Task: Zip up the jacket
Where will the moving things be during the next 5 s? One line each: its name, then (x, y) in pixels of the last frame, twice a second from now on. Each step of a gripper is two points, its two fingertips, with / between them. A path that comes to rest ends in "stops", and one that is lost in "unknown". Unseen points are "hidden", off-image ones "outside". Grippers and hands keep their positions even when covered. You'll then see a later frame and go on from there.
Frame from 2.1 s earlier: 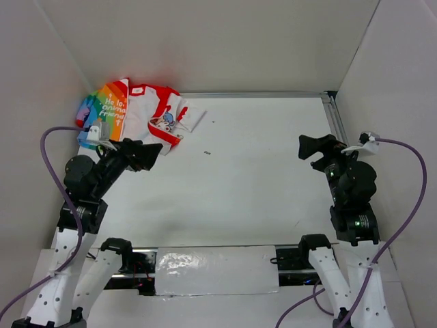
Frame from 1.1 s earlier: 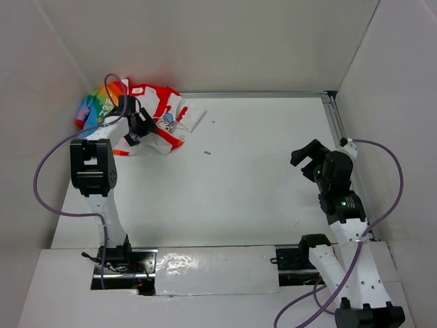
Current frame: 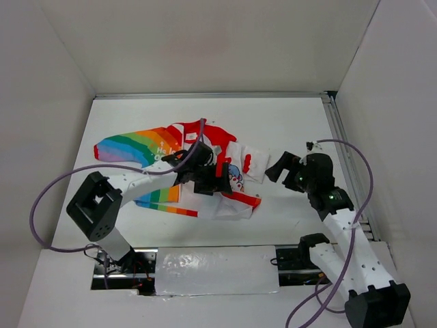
robot's left gripper: (213, 193)/(231, 193) (165, 207)/(186, 198) (160, 199)/(178, 195) (167, 196)/(173, 194) (172, 187)/(173, 187) (177, 190)/(177, 190) (188, 206)/(188, 206) (195, 227)/(195, 227) (198, 224)/(198, 224) (197, 195)/(197, 195) (183, 209)/(183, 209)
robot's right gripper: (266, 172)/(285, 179) (240, 203)/(260, 204) (240, 201)/(261, 203) (240, 202)/(261, 204) (237, 207)/(258, 207) (235, 201)/(243, 201) (240, 168)/(240, 168) (247, 167)/(265, 173) (253, 175)/(265, 181) (263, 153)/(263, 153) (220, 206)/(221, 205)

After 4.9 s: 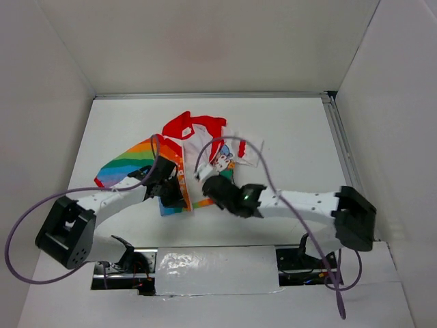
rainbow, red and white jacket: (183, 163) (184, 169) (185, 171) (185, 173) (185, 174) (185, 174) (185, 173) (185, 173) (192, 174) (191, 180) (191, 181)
robot's left gripper: (186, 205)/(186, 205) (179, 216)/(179, 216) (184, 216)/(184, 216) (186, 220)/(186, 220) (187, 222)/(187, 222) (185, 222)/(185, 222) (182, 223)/(182, 223) (185, 212)/(185, 212) (196, 189)/(196, 189) (196, 204)/(196, 204) (177, 233)/(196, 229)
robot's right gripper: (219, 192)/(220, 192) (210, 234)/(225, 214) (231, 207)/(250, 203) (217, 220)/(236, 217) (219, 221)/(235, 218) (215, 216)/(230, 213) (214, 218)/(227, 215) (222, 218)/(222, 218) (215, 184)/(215, 184) (223, 189)/(223, 189) (229, 199)/(229, 199)

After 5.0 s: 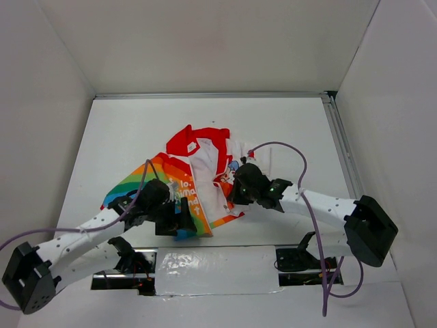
rainbow, red and white jacket: (191, 181) (193, 182) (196, 182) (196, 182) (197, 181) (201, 181) (201, 184) stops
robot's left gripper: (177, 233)/(196, 229) (187, 238)/(208, 231) (197, 234)/(217, 228) (205, 231)/(205, 231) (211, 210)/(211, 210) (210, 184)/(210, 184) stops
robot's right gripper: (229, 199)/(229, 199) (235, 204)/(235, 204) (238, 205)/(238, 205) (239, 206)/(239, 206) (234, 201)/(234, 201) (226, 177)/(226, 177) stops

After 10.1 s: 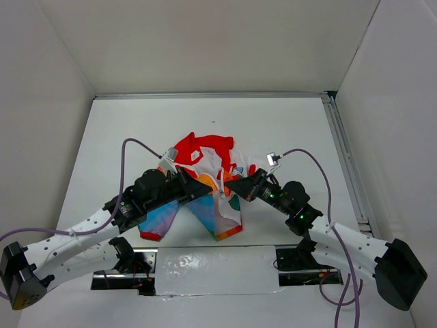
robot's left gripper: (211, 187)/(211, 187) (212, 187)/(212, 187) (212, 187)/(212, 187) (210, 188)/(210, 188) (211, 188)/(211, 188) (211, 189)/(211, 189) (212, 191)/(212, 191) (216, 193)/(216, 193) (218, 192)/(221, 193) (220, 193)/(220, 193) (220, 195)/(220, 195)

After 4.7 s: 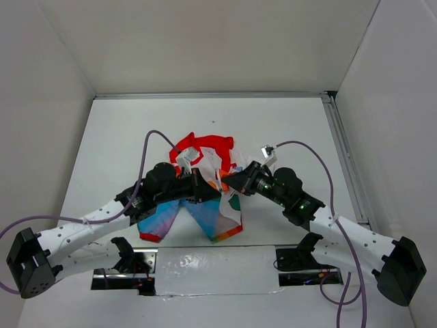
robot's left gripper: (220, 194)/(220, 194) (220, 197)/(221, 197) (216, 201)/(222, 201) (216, 199)/(218, 199) (219, 200)/(219, 200) (226, 205)/(226, 205) (223, 204)/(223, 204) (224, 203)/(224, 203) (224, 205)/(224, 205) (228, 207)/(228, 207) (234, 209)/(234, 209)
robot's right gripper: (223, 177)/(223, 177) (223, 181)/(223, 181) (223, 184)/(223, 184) (222, 184)/(222, 184) (222, 182)/(222, 182) (223, 183)/(223, 183) (221, 186)/(225, 187) (222, 195)/(225, 194) (225, 192)/(225, 192) (228, 188)/(228, 188) (231, 190)/(231, 190)

